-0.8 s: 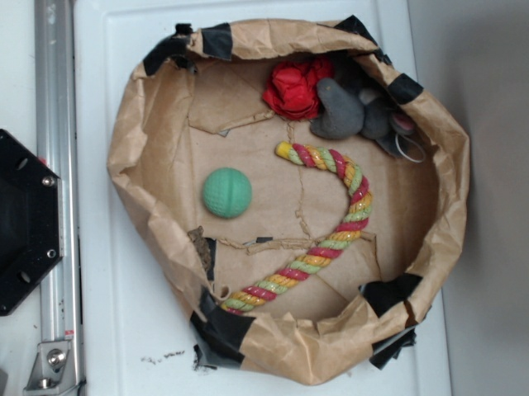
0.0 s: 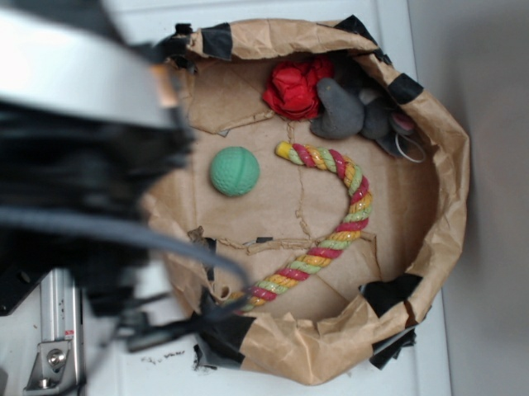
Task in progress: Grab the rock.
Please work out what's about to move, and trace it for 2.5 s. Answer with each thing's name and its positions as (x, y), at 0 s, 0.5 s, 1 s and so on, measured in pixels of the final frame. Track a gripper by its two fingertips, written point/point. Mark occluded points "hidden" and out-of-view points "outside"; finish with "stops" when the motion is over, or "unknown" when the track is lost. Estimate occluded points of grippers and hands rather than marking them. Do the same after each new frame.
robot's right gripper: (68, 134)/(111, 274) (191, 176)/(242, 265) (177, 196)/(218, 269) (168, 238)/(203, 304) (187, 239)/(212, 289) (250, 157)/(278, 227)

